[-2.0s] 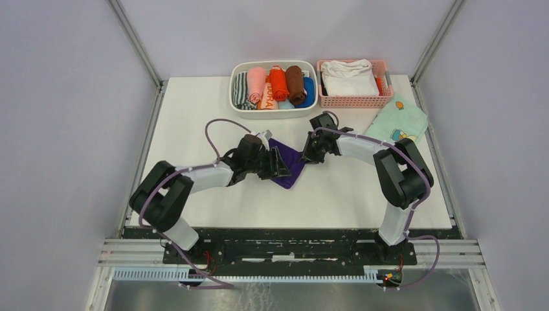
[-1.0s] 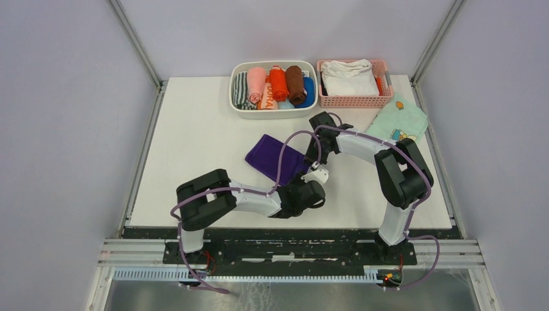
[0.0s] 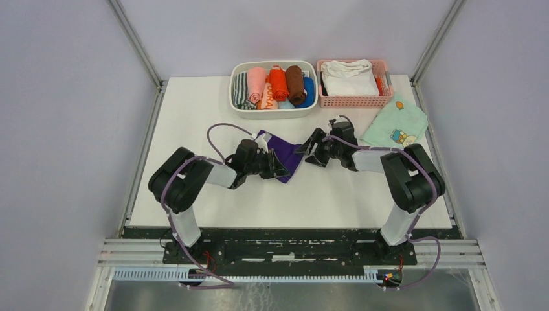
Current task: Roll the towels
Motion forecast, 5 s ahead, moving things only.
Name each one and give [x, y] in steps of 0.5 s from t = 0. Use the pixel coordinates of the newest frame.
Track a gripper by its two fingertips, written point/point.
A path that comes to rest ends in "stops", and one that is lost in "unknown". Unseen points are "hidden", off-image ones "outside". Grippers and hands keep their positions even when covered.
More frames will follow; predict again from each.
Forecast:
purple towel: [276, 156] [277, 158] [277, 160] [278, 161] [278, 162] [278, 162] [279, 161] [279, 161] [279, 162] [284, 166] [285, 167]
robot's left gripper: [288, 174]/[290, 174] [290, 176]/[292, 175] [284, 178]/[290, 175] [292, 175]/[305, 181] [292, 175]/[303, 184] [294, 178]/[297, 180] [289, 173]/[292, 174] [290, 171]/[291, 171] [290, 173]/[291, 172] [283, 178]/[293, 176] [288, 170]/[304, 175]
robot's right gripper: [296, 152]/[305, 159] [294, 153]/[300, 159] [297, 159]/[300, 160] [301, 162]/[305, 164] [301, 163]/[305, 165] [299, 162]/[305, 165] [296, 153]/[308, 158] [293, 152]/[303, 159] [291, 154]/[297, 159] [295, 159]/[301, 162] [300, 162]/[307, 164]

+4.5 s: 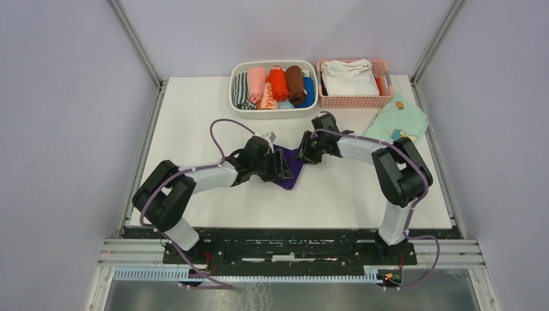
robot's left gripper: [283, 178]/[293, 176] [289, 170]/[304, 175] [294, 177]/[305, 185] [292, 177]/[297, 179] [286, 170]/[289, 170] [290, 172]/[293, 171] [284, 174]/[294, 173] [292, 169]/[308, 177] [293, 176]/[302, 183] [287, 171]/[293, 173] [290, 171]/[294, 171]

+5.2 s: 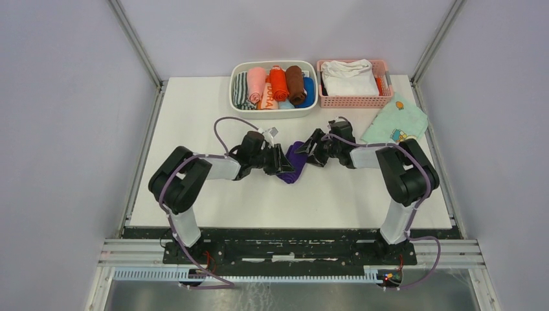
purple towel: [292, 162] [294, 164] [297, 167] [297, 168] [297, 168] hidden hidden hidden [282, 154] [256, 91] [248, 63]
robot's left gripper: [291, 172]/[295, 171] [282, 174]/[293, 172] [286, 169]/[304, 176] [295, 171]/[311, 182] [296, 171]/[308, 180] [289, 168]/[298, 174] [286, 163]/[296, 166] [286, 159]/[298, 162] [283, 158]/[284, 158] [256, 106]/[258, 106] [240, 71]/[242, 71]
robot's right gripper: [296, 152]/[304, 160] [297, 156]/[304, 159] [301, 160]/[309, 162] [301, 160]/[309, 163] [301, 161]/[309, 163] [296, 158]/[308, 161] [304, 144]/[319, 150] [325, 148]/[339, 157] [329, 150]/[343, 159] [332, 151]/[345, 160] [334, 152]/[347, 161]

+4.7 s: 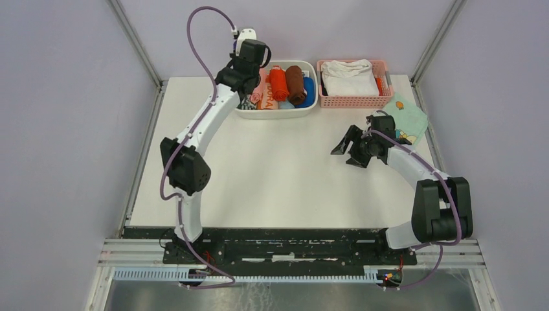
purple towel: [242, 57] [254, 68] hidden [269, 83] stops
robot's left gripper: [243, 72]/[245, 72] [248, 83]/[250, 83] [267, 86]/[269, 87] [267, 88]/[269, 88] [260, 88]/[271, 86] [256, 81]/[272, 77] [247, 84]/[267, 79] [191, 125]/[215, 116] [177, 145]/[202, 137] [182, 143]/[207, 137] [184, 143]/[209, 137]
robot's right gripper: [333, 152]/[346, 161] [335, 152]/[348, 161] [335, 155]/[348, 164] [335, 156]/[348, 166] [335, 156]/[347, 166] [335, 155]/[348, 164] [339, 150]/[354, 159] [348, 144]/[367, 152] [361, 141]/[383, 148] stops

